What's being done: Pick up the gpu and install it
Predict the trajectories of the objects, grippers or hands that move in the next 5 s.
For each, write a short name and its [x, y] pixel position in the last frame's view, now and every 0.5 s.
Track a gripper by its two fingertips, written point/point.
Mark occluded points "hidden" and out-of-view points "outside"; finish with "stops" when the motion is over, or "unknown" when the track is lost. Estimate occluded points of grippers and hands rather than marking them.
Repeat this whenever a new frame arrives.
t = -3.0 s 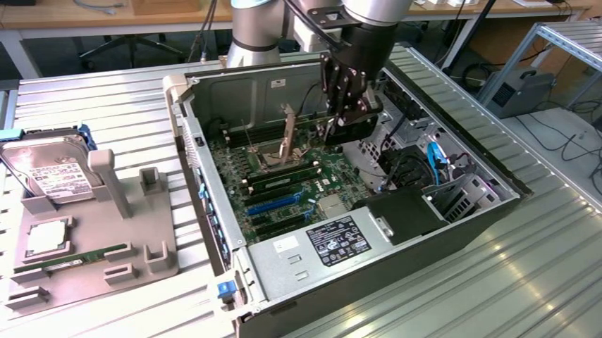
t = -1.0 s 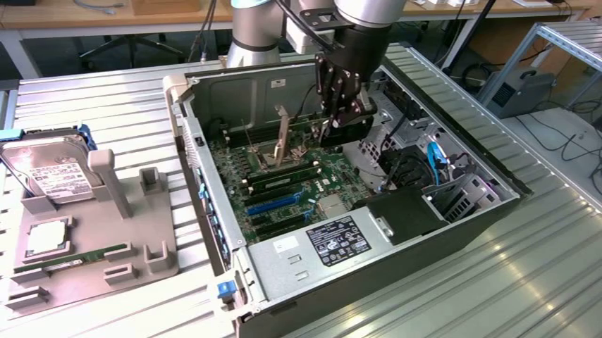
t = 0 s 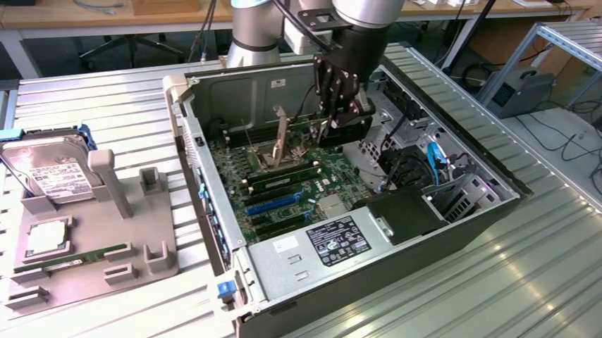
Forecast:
graphics card with metal bracket: [324, 134] [322, 135] [321, 136] [321, 136] [320, 137] [318, 138] [315, 140] [313, 142] stops
gripper: [325, 127]/[330, 134] [324, 127]/[329, 135] [323, 128]/[328, 135] [322, 128]/[327, 136] [322, 128]/[326, 136] [321, 129]/[325, 137] [316, 133]/[321, 140] stops

